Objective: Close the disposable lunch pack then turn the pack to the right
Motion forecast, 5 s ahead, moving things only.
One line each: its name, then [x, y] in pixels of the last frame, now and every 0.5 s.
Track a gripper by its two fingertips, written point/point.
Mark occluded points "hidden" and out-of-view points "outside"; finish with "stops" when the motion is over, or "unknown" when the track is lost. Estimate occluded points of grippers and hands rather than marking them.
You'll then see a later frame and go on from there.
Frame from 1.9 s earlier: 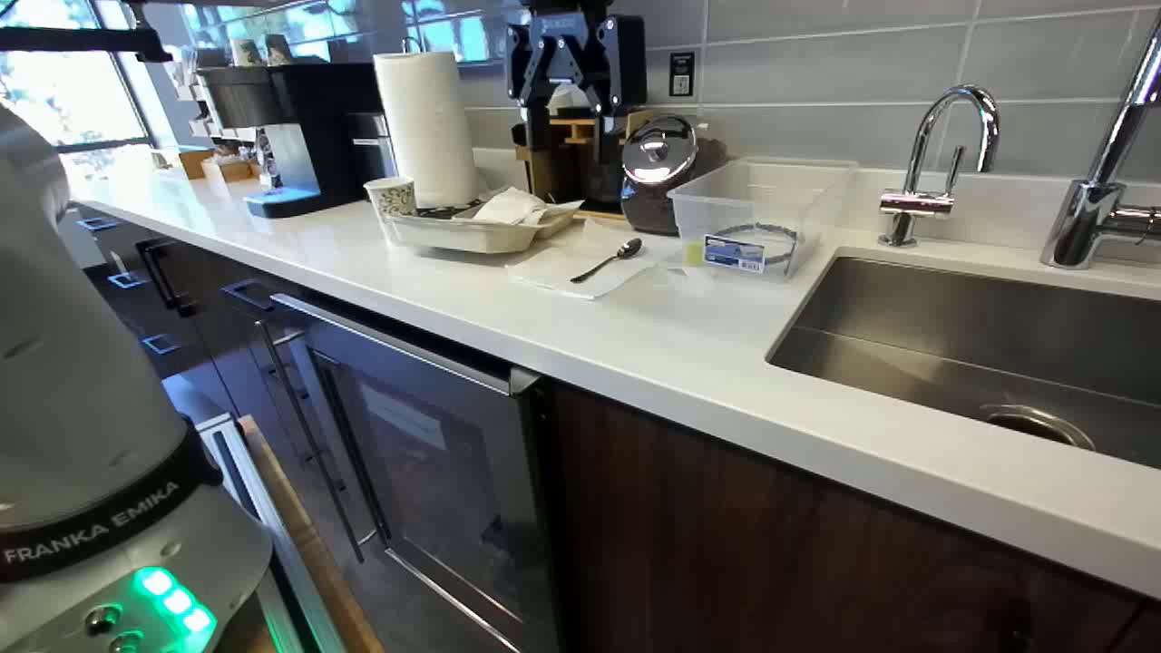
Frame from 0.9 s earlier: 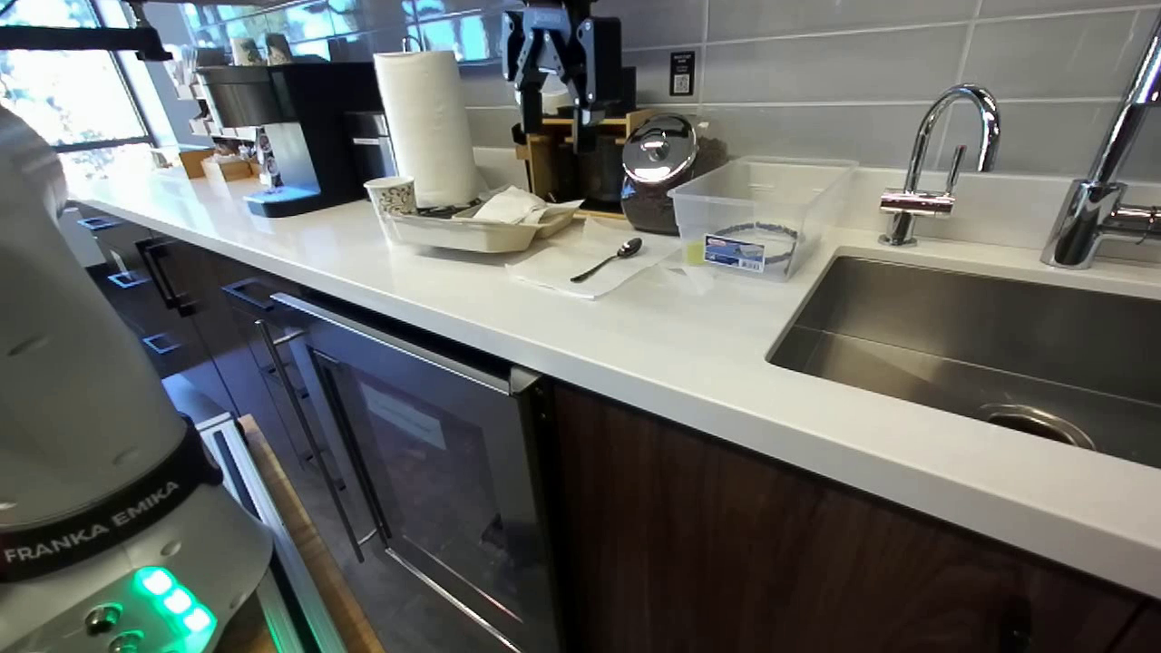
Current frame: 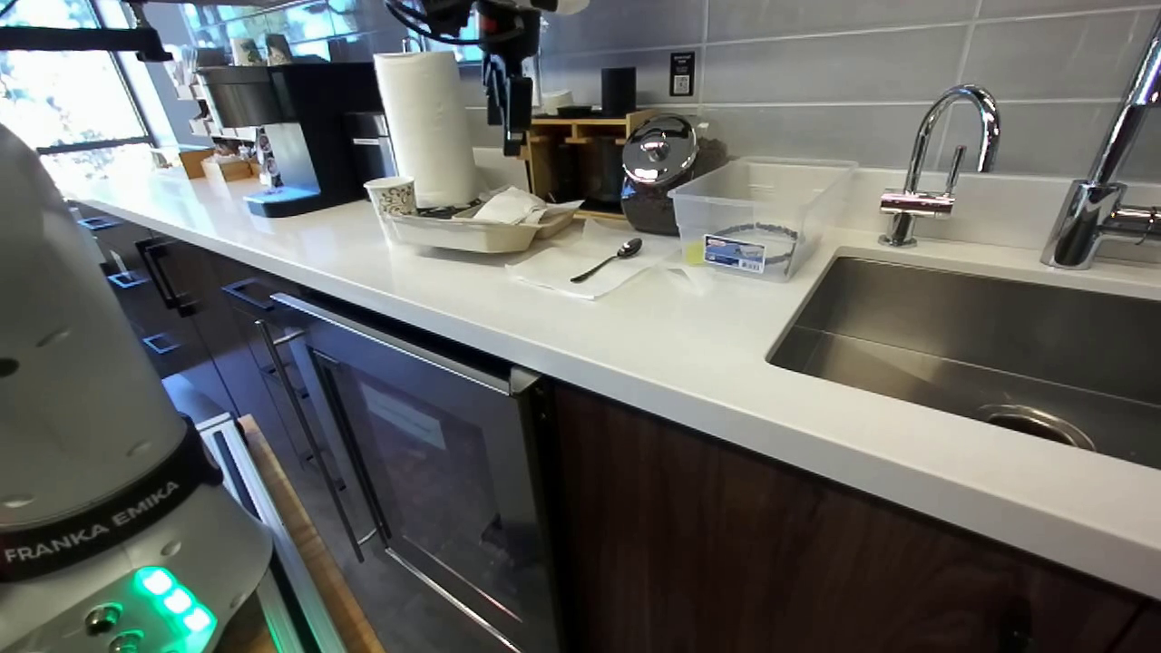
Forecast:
beige clamshell lunch pack: [486, 223] [486, 223] [486, 223] [486, 223] [486, 223] [486, 223] [487, 223] [488, 223] [495, 219] [503, 213] [509, 203]
gripper: [512, 156]/[496, 127] [486, 192]/[478, 158] [478, 235]/[478, 197] [493, 231]/[492, 212] [470, 226]/[470, 225] [435, 230]/[435, 230] [433, 253]/[433, 252] [459, 265]/[459, 265] [482, 260]/[482, 260] [500, 241]/[500, 240] [519, 223]/[519, 223]

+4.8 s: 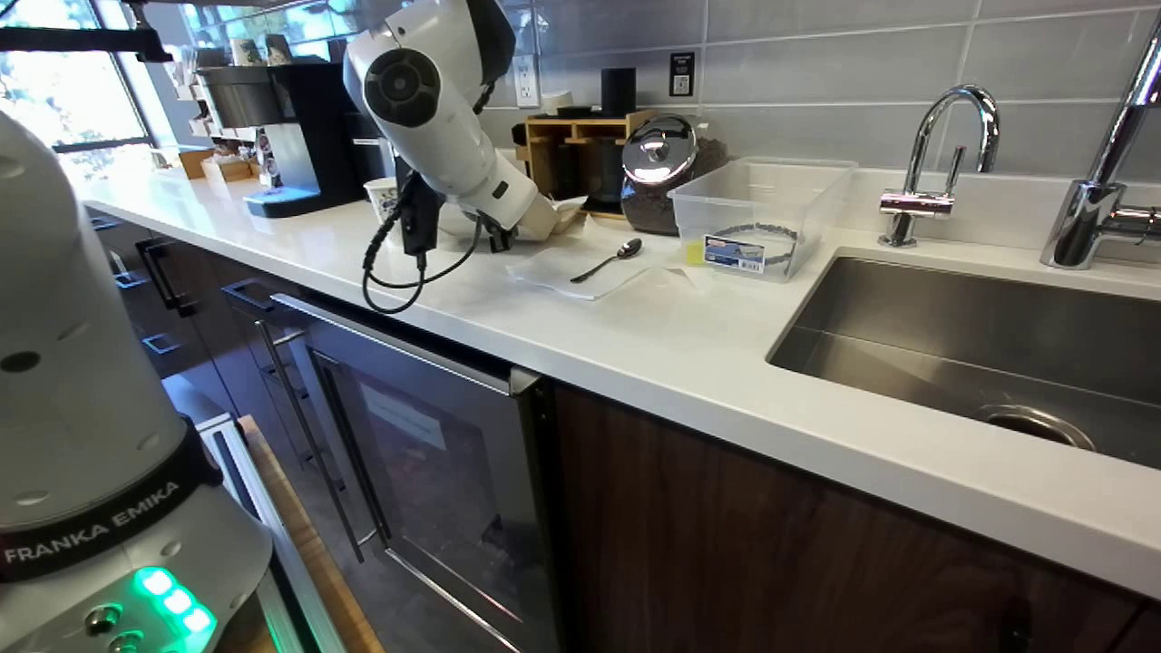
beige clamshell lunch pack: [508, 209] [511, 195] [516, 185] [517, 182] [519, 183] [519, 186] [519, 190] [520, 199] [517, 206] [512, 212] [506, 218]
gripper: [510, 233]/[510, 232] [532, 200]/[532, 200] [532, 159]/[531, 159] [525, 151]/[524, 151] [529, 159]/[528, 158] [529, 164]/[528, 164] [535, 167]/[534, 167] [536, 180]/[536, 180] [537, 191]/[536, 191] [521, 195]/[521, 195] [496, 203]/[496, 203]

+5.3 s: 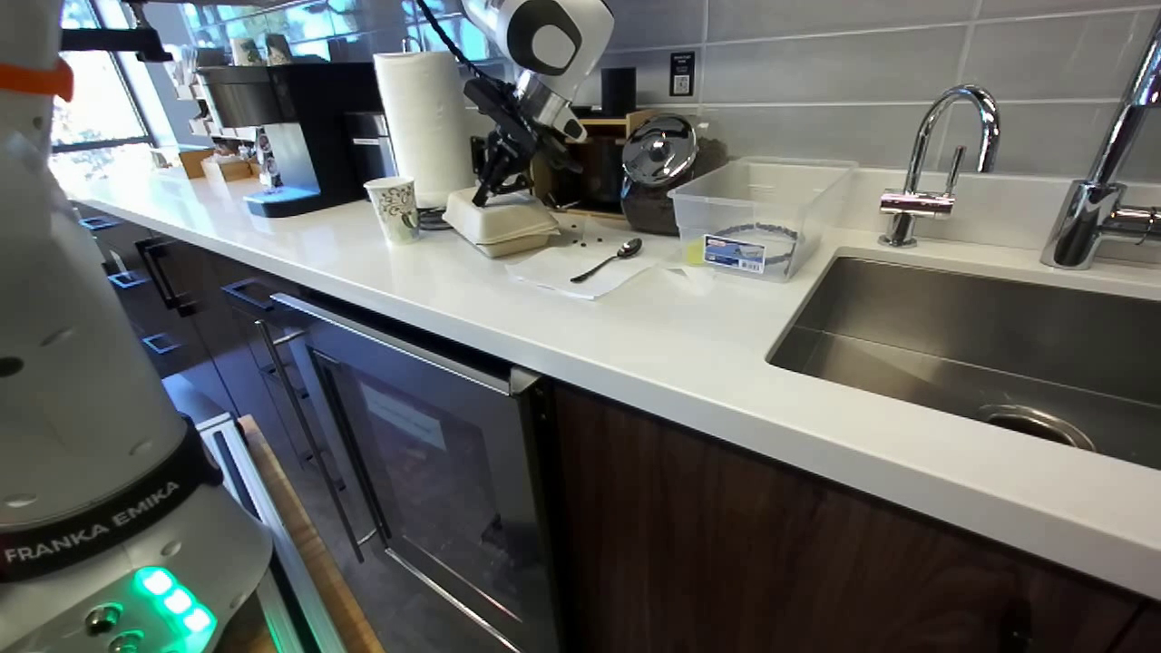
beige clamshell lunch pack: [501, 221] [501, 219] [501, 219] [501, 219] [500, 219] [498, 220] [494, 221] [486, 222] [459, 225] [447, 227] [444, 229]
gripper: [479, 205]/[479, 205] [456, 190]/[456, 189] [520, 164]/[520, 164] [544, 170]/[544, 170] [543, 195]/[542, 195] [542, 200]/[542, 200] [548, 203]/[548, 203] [531, 216]/[531, 216] [499, 225]/[499, 225] [473, 228]/[473, 228] [498, 212]/[498, 212]

